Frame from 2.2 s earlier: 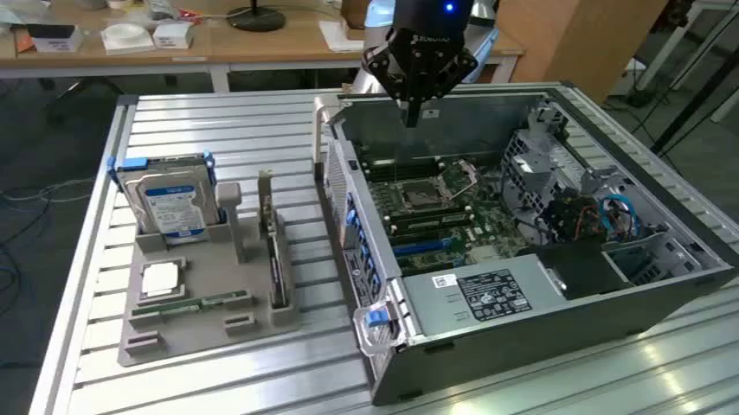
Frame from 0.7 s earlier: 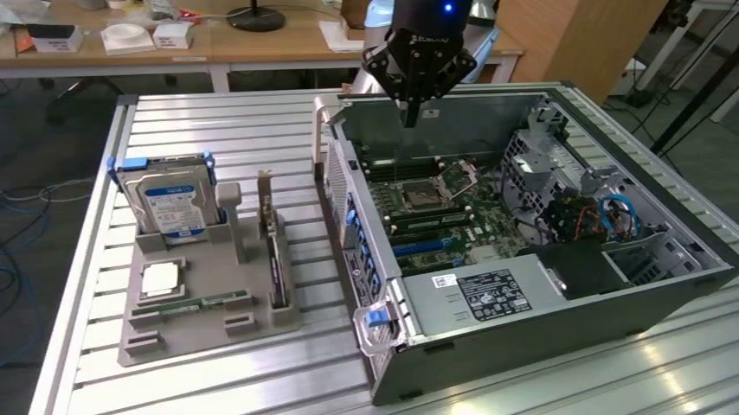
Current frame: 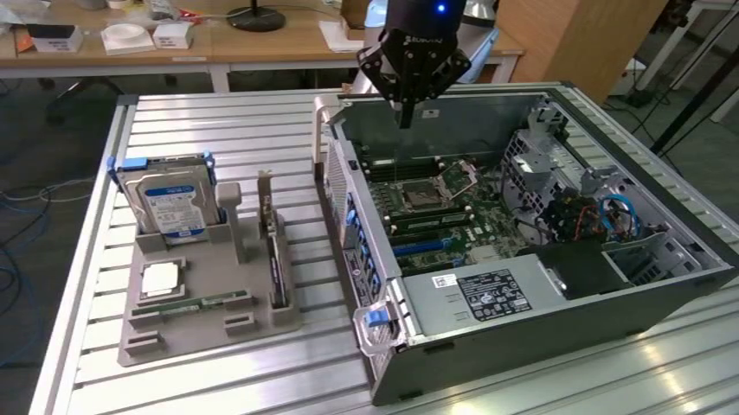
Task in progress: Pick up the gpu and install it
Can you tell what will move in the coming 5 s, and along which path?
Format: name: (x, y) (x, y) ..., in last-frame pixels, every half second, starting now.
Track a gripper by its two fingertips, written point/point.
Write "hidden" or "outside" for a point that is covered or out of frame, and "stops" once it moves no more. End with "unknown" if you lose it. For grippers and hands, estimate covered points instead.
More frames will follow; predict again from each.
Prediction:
gripper: (401, 125)/(401, 125) (398, 125)/(397, 125) (394, 126)/(393, 126) (391, 126)/(391, 126) (389, 127)/(389, 127) (387, 127)/(386, 127) (384, 128)/(384, 128) (382, 128)/(382, 128) stops

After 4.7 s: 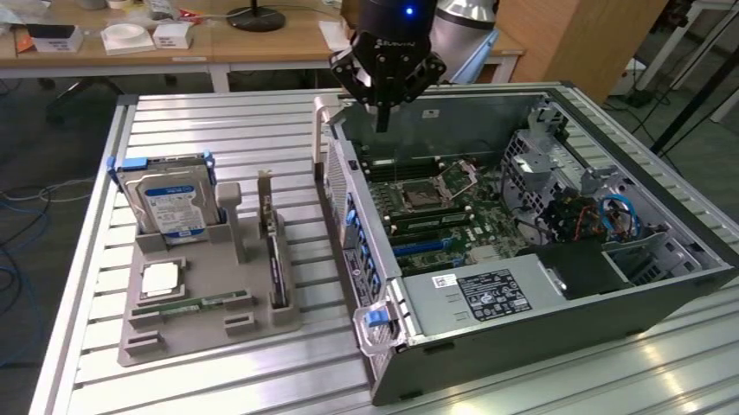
gripper: (378, 129)/(378, 129) (376, 129)/(376, 129) (375, 130)/(374, 130) (373, 130)/(372, 130) (371, 130)/(371, 130) (369, 131)/(369, 131) (367, 131)/(367, 131) (365, 131)/(364, 131) (362, 132)/(361, 132) stops

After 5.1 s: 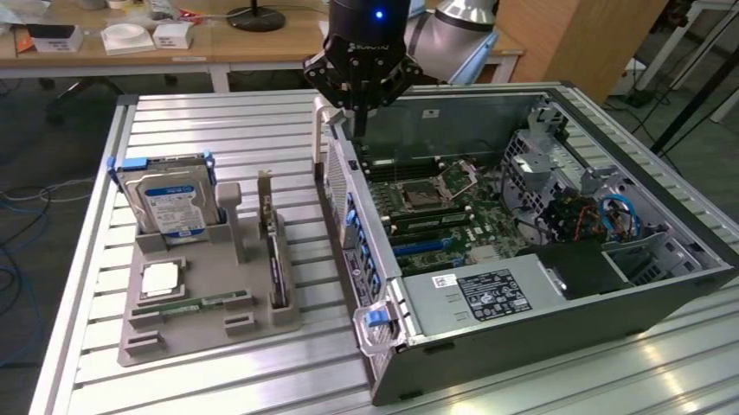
gripper: (356, 133)/(356, 133) (354, 133)/(354, 133) (352, 134)/(352, 134) (350, 134)/(350, 134) (348, 135)/(348, 135) (346, 135)/(345, 135) (343, 135)/(343, 135) (339, 136)/(339, 136) (335, 137)/(335, 137) stops

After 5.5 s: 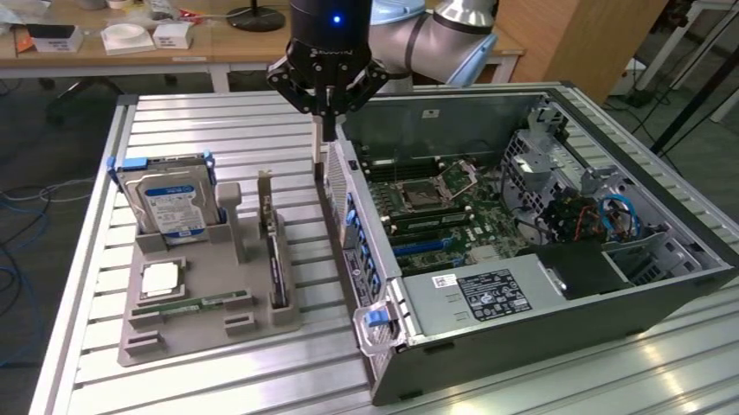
gripper: (327, 138)/(327, 138) (325, 139)/(324, 139) (322, 139)/(321, 139) (319, 140)/(319, 140) (316, 140)/(316, 140) (313, 141)/(313, 141) (310, 141)/(310, 141) (307, 142)/(307, 142) (304, 142)/(304, 142) (301, 143)/(301, 143) (298, 144)/(298, 144)

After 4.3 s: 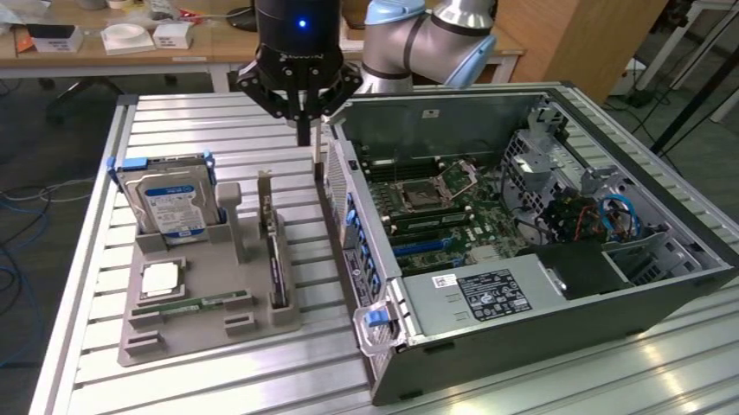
gripper: (303, 143)/(302, 143) (300, 143)/(299, 143) (296, 144)/(296, 144) (292, 145)/(291, 145) (288, 145)/(287, 145) (284, 146)/(283, 146) (280, 147)/(279, 147) (276, 147)/(276, 147) stops

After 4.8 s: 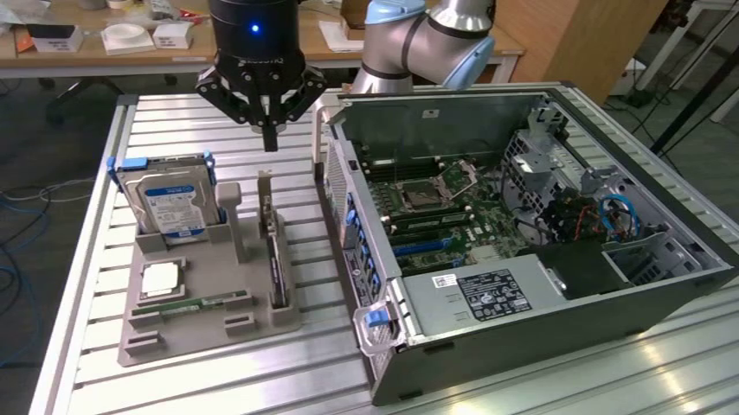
gripper: (271, 148)/(270, 148) (271, 148)/(270, 148) (272, 148)/(269, 148) (280, 148)/(261, 149) (287, 147)/(254, 148) (287, 148)/(254, 150) (287, 150)/(254, 152) stops

